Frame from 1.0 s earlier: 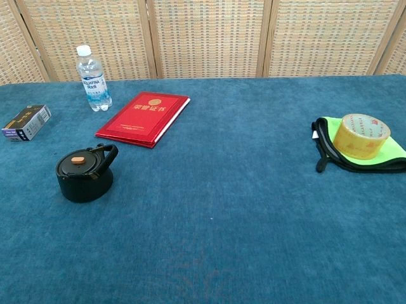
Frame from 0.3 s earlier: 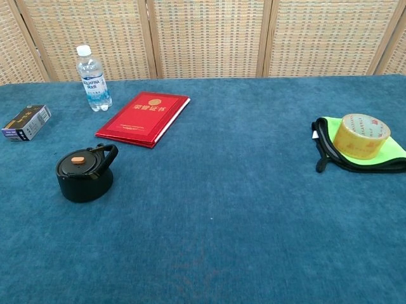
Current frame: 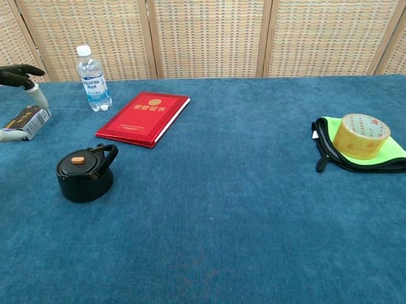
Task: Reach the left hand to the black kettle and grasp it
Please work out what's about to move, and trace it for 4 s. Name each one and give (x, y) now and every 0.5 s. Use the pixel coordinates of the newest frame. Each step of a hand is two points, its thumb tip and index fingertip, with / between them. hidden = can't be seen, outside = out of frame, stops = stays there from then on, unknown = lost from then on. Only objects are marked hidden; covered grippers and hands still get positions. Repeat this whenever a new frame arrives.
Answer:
black kettle lid with orange knob: (79, 163) (79, 163) (79, 163) (79, 163) (78, 163) (63, 137) (53, 151) (43, 165) (37, 173)
left robot hand: (27, 134)/(49, 114) (69, 152)/(79, 139) (73, 161)/(81, 149) (77, 165)/(83, 155) (76, 163)/(81, 156) (61, 136)/(65, 129) outside outside outside

